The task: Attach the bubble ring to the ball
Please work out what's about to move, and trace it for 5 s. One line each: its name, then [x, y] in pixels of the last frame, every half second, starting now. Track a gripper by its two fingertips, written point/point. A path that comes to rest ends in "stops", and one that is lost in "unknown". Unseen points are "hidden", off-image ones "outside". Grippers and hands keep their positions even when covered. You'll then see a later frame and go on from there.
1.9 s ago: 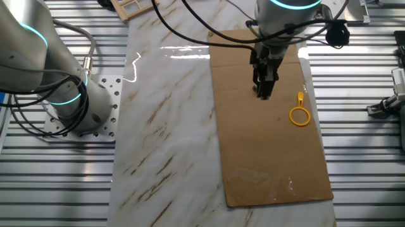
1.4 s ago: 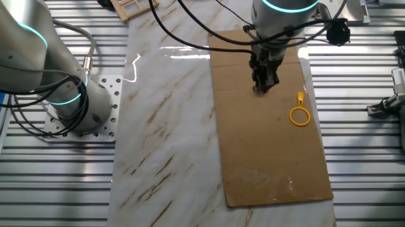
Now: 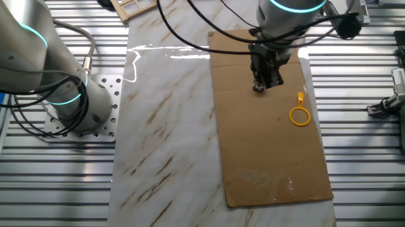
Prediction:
gripper: [257, 83]/[257, 83] [257, 82]/[257, 82] [257, 82]/[257, 82] [258, 83]/[258, 83] [275, 94]/[275, 94] [292, 105]/[292, 105] [298, 107]/[298, 107] [298, 107]/[298, 107] [295, 107]/[297, 108] [295, 105]/[301, 109] [295, 105]/[300, 110]

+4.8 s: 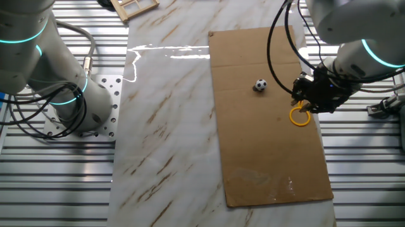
gripper: [294, 105]/[299, 109] [295, 105]/[300, 110] [295, 106]/[300, 110] [296, 109]/[301, 113] [297, 110]/[303, 114] [302, 107]/[307, 111] [301, 105]/[306, 109] [300, 106]/[306, 110] [300, 106]/[306, 109] [299, 98]/[305, 101] [296, 95]/[307, 99]

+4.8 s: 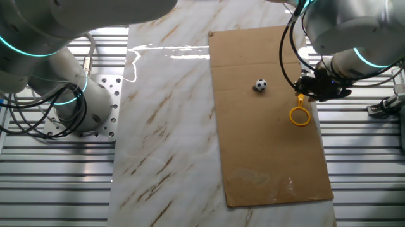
yellow bubble ring: [300, 111] [300, 111] [300, 111] [300, 111] [300, 111] [297, 109] [296, 107] [293, 107] [280, 102] [279, 102] [278, 99]
gripper: [298, 96]/[306, 99] [296, 97]/[307, 101] [295, 98]/[306, 102] [293, 99]/[305, 103] [293, 99]/[304, 103] [297, 99]/[301, 101] [297, 98]/[300, 99] [293, 96]/[296, 98] [280, 92]/[283, 94] stops

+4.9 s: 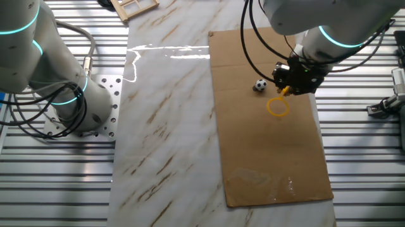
yellow bubble ring: [280, 102] [273, 86] [267, 81] [262, 76] [265, 76] [267, 77] [265, 79] stops
gripper: [281, 92]/[284, 94] [275, 76]/[279, 78] [265, 68]/[268, 70] [265, 68]/[268, 70] [269, 68]/[272, 70] [271, 69]/[274, 71] [269, 71]/[272, 73] stops

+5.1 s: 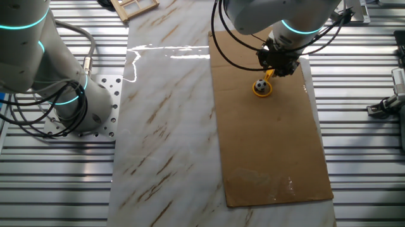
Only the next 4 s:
gripper: [267, 72]/[272, 75] [264, 71]/[275, 77] [263, 72]/[273, 77] [268, 75]/[269, 75] [269, 75]/[269, 75] [280, 89]/[280, 89] [286, 106]/[286, 106] [287, 105]/[287, 105] [297, 121]/[297, 121]

